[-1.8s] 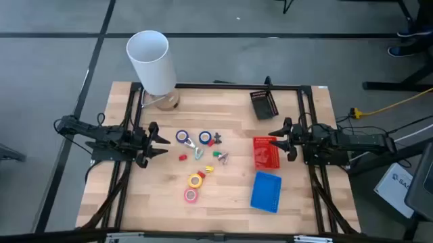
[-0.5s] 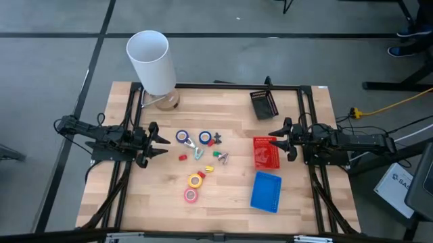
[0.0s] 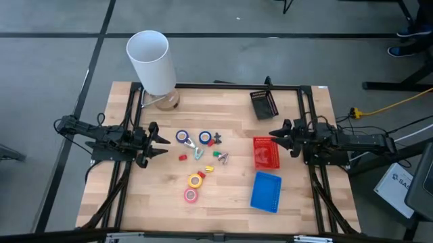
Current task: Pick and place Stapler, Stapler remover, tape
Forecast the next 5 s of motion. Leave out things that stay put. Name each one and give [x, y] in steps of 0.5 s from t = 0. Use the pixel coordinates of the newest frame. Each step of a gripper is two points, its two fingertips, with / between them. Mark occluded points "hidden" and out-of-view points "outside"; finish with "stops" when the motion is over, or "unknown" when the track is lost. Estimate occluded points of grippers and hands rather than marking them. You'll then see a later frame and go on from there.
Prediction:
robot's right gripper: [271, 139]/[269, 133] [267, 145]/[265, 137] [246, 158]/[244, 149] [243, 205]/[236, 195] [255, 225]/[248, 216] [255, 222]/[249, 213] [249, 216]/[244, 207] [245, 227]/[242, 217] [234, 223]/[232, 212] [230, 223]/[228, 212] [222, 204]/[221, 193]

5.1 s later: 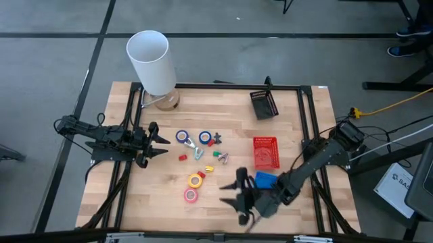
robot's right gripper: [219, 196]/[219, 186] [216, 179]/[216, 170] [213, 155]/[213, 146] [205, 143]/[205, 135] [203, 146]/[203, 139] [206, 142]/[206, 139] [208, 142]/[208, 139] [210, 148]/[210, 146] [238, 124]/[239, 121] [256, 105]/[257, 104] [255, 104]/[257, 103]

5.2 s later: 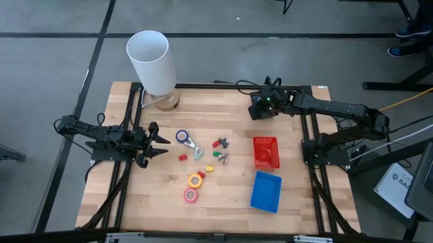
robot's right gripper: [256, 103]/[258, 102] [258, 99]/[260, 98] [258, 101]/[260, 100] [257, 104]/[259, 103] [256, 103]/[261, 99] [247, 101]/[252, 95] [227, 125]/[229, 117] [223, 145]/[222, 136] [229, 148]/[231, 139] [224, 148]/[228, 138] [222, 144]/[225, 137]

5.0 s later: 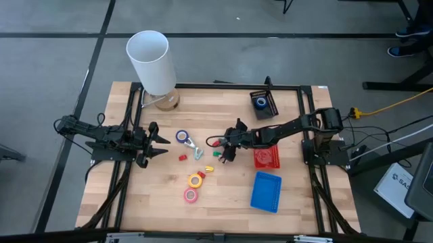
dark grey staple remover: [223, 142] [222, 141] [223, 141] [235, 146] [255, 153] [267, 153] [264, 152] stops
robot's right gripper: [222, 144]/[225, 137] [223, 142]/[223, 141] [224, 142]/[224, 142] [236, 147]/[236, 146] [264, 155]/[264, 155] [271, 155]/[271, 155] [267, 155]/[268, 153] [266, 157]/[267, 148] [259, 154]/[260, 144] [236, 155]/[234, 145] [224, 153]/[222, 143]

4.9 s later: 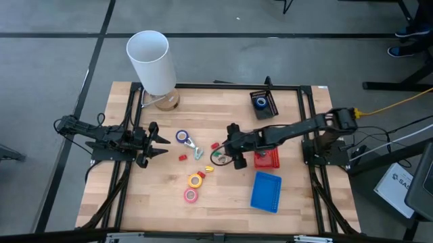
silver-grey staple remover: [223, 158] [223, 158] [223, 158] [223, 158] [223, 158] [223, 158] [227, 156] [234, 153] [241, 151] [252, 152] [261, 153]
robot's right gripper: [224, 153]/[223, 144] [228, 156]/[225, 147] [231, 165]/[227, 159] [228, 164]/[224, 159] [227, 165]/[224, 160] [226, 160]/[225, 160] [225, 160]/[225, 159] [228, 155]/[228, 155] [245, 153]/[245, 153] [263, 149]/[263, 149] [268, 147]/[268, 147]

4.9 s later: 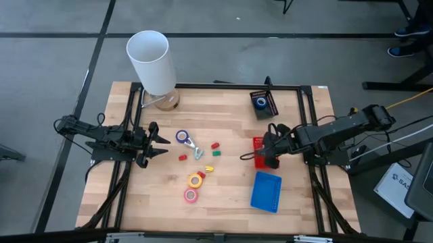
yellow staple remover: [209, 169] [209, 169] [209, 169] [209, 169] [209, 169] [209, 169] [209, 169] [209, 169] [210, 169] [212, 168] [221, 171]
robot's right gripper: [267, 147]/[268, 147] [267, 144]/[267, 144] [263, 145]/[266, 141] [252, 143]/[255, 137] [229, 154]/[229, 147] [214, 162]/[213, 155] [208, 171]/[206, 164] [210, 176]/[208, 165] [210, 173]/[209, 167] [212, 169]/[211, 167] [225, 174]/[224, 171]

